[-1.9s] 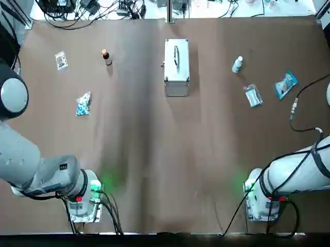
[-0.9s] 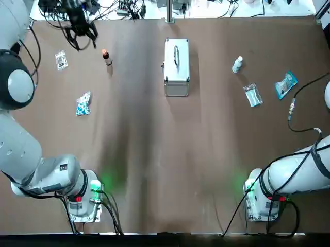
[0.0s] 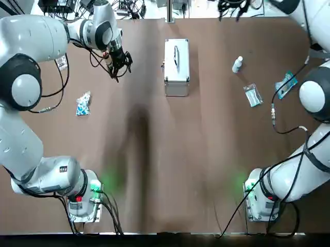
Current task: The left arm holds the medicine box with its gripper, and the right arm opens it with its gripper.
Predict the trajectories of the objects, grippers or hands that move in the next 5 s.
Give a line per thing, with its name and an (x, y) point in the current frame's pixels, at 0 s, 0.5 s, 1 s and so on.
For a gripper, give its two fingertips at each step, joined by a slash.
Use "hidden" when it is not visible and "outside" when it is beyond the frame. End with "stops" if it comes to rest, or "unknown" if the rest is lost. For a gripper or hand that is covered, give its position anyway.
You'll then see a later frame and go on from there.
left gripper: (118, 82)/(130, 73) (129, 81)/(138, 69) (142, 76)/(146, 63) (153, 72)/(154, 60) (159, 74)/(160, 62) (162, 76)/(163, 65) (162, 72)/(163, 65) (162, 69)/(163, 66) stops
right gripper: (220, 21)/(237, 22) (191, 41)/(206, 43) (178, 51)/(192, 54) (171, 58)/(182, 61) (170, 59)/(180, 62) (172, 58)/(181, 60) (174, 58)/(181, 59) (176, 57)/(181, 59) (176, 58)/(180, 59) stops

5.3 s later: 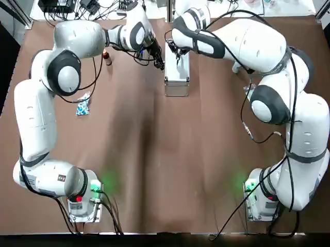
silver medicine box: (177, 67) (177, 67) (178, 66) (178, 65) (180, 65) (180, 64) (181, 64) (181, 64) stops
left gripper: (162, 69)/(163, 66) (162, 69)/(163, 66) (163, 69)/(163, 66) (163, 69)/(163, 66) (163, 69)/(163, 66) (163, 69)/(163, 66) (162, 69)/(163, 66) (162, 69)/(163, 66) (162, 70)/(163, 65) (155, 66)/(157, 56) (140, 53)/(145, 40)
right gripper: (177, 59)/(179, 60) (178, 58)/(180, 59) (180, 56)/(182, 58) (186, 55)/(188, 56) (193, 54)/(196, 55) (198, 55)/(202, 56) (198, 57)/(206, 58) (200, 58)/(210, 59) (203, 58)/(214, 60) (213, 53)/(224, 57) (229, 42)/(241, 48)

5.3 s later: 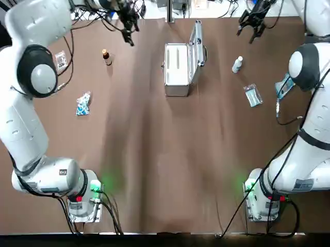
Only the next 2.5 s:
left gripper: (133, 46)/(138, 31) (102, 34)/(112, 20) (78, 27)/(92, 14) (65, 21)/(79, 10) outside outside
right gripper: (238, 35)/(250, 43) (262, 10)/(277, 15) outside outside outside (287, 6)/(308, 6)

